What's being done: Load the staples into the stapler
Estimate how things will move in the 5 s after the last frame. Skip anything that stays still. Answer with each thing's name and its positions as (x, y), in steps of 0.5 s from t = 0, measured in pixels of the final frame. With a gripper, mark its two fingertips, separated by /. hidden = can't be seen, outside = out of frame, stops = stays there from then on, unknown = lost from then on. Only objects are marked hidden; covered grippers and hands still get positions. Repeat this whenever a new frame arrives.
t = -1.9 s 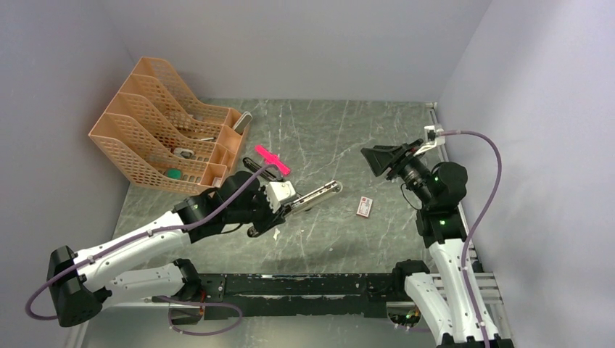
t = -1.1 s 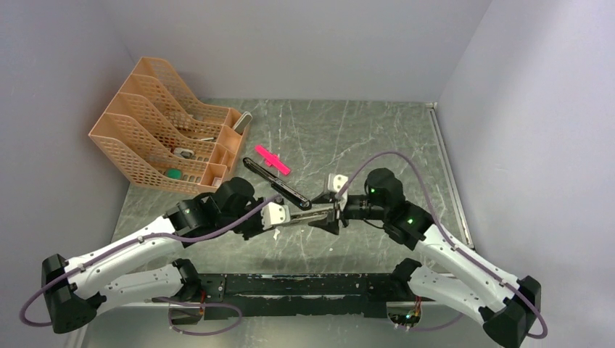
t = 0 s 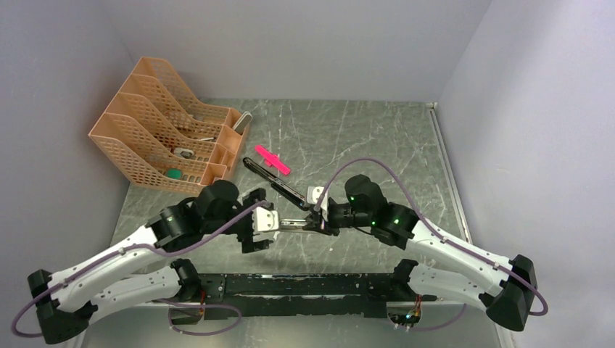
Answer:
silver metal stapler magazine: (284, 224) (283, 213) (271, 202) stops
robot's left gripper: (271, 208)/(273, 240) (258, 175)/(274, 208) (270, 148)/(293, 173) (272, 149)/(297, 170) (260, 148)/(287, 167) (261, 148)/(288, 168) (258, 147)/(285, 165) (259, 149)/(286, 168) stops
robot's right gripper: (303, 226)/(303, 222) (300, 219)/(302, 215) (292, 215)/(294, 212) (282, 215)/(284, 212) (280, 208)/(283, 205) (277, 209)/(282, 204) (294, 192)/(302, 188) (364, 188)/(375, 193) (361, 198)/(376, 205) stops

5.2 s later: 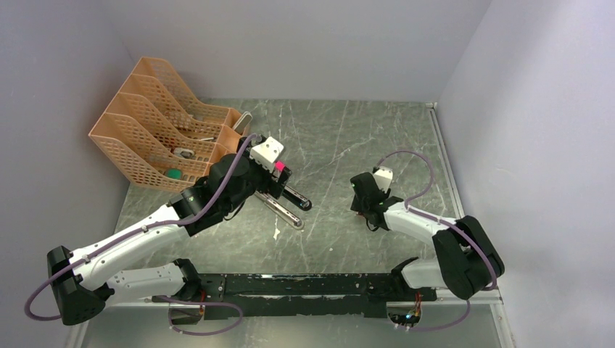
red and white staple box: (364, 207) hidden hidden (349, 180) (333, 172) (331, 176) stops
robot's left gripper: (263, 152)/(288, 171) (263, 152)/(289, 172) (261, 151)/(287, 169) (245, 142)/(271, 149) (264, 141)/(283, 139) (290, 143)/(300, 139) (312, 157)/(316, 155) (322, 165)/(325, 163) (323, 171)/(327, 169) (326, 176)/(329, 175) (327, 177)/(330, 176)
robot's right gripper: (359, 203)/(372, 207) (358, 206)/(371, 210) (359, 206)/(369, 209) (345, 184)/(354, 183) (328, 175)/(336, 170) (333, 179)/(339, 173) stops

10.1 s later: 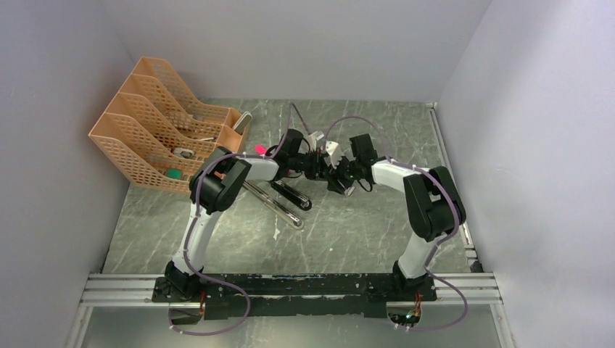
red and white staple box: (344, 186) (337, 183) (334, 180) (332, 179) (332, 179) (331, 179) (331, 179) (331, 179) (323, 169) (330, 158) (337, 169)
cardboard tray of staples: (346, 187) (340, 184) (337, 182) (334, 181) (334, 181) (334, 181) (334, 181) (334, 182) (349, 183) (353, 189) (352, 190)
robot's left gripper: (336, 181)/(336, 181) (332, 179)/(332, 179) (328, 179)/(328, 179) (327, 176)/(327, 176) (327, 177)/(327, 177) (327, 177)/(327, 177) (327, 177)/(327, 177) (326, 177)/(327, 177) (320, 169)/(320, 169) (327, 156)/(328, 156) (328, 166)/(334, 165)
robot's right gripper: (327, 188)/(334, 177) (332, 173)/(344, 165) (350, 184)/(361, 189) (340, 179)/(350, 185) (340, 181)/(348, 186) (346, 185)/(348, 186) (345, 186)/(347, 186) (345, 185)/(345, 185) (360, 187)/(360, 187) (364, 190)/(364, 190) (364, 191)/(364, 191)

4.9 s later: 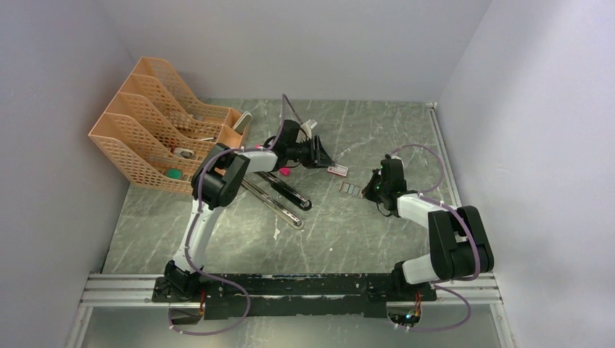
robot's left gripper: (330, 166)/(335, 165) (310, 150)/(321, 150) (278, 147)/(292, 150) (261, 158)/(275, 163) (245, 164)/(261, 170) (245, 157)/(262, 161) (239, 151)/(256, 156) stops
robot's right gripper: (364, 191)/(364, 191) (363, 192)/(363, 192) (355, 190)/(355, 190) (350, 190)/(352, 190) (360, 174)/(368, 175) (352, 168)/(361, 169) (342, 185)/(347, 185) (342, 190)/(347, 190) stops

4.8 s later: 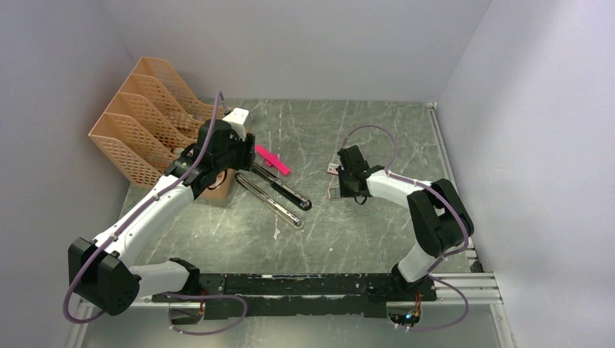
robot's left gripper: (238, 151)/(254, 155) (238, 151)/(254, 155) (238, 151)/(254, 155) (238, 151)/(254, 156) (231, 150)/(247, 153) (218, 147)/(235, 148) stops
robot's right gripper: (343, 193)/(346, 193) (345, 189)/(348, 189) (326, 200)/(328, 198) (310, 228)/(312, 226) (283, 232)/(285, 230) (268, 232)/(270, 229) (270, 233)/(275, 224) (325, 178)/(332, 176) (337, 186)/(345, 185) stops

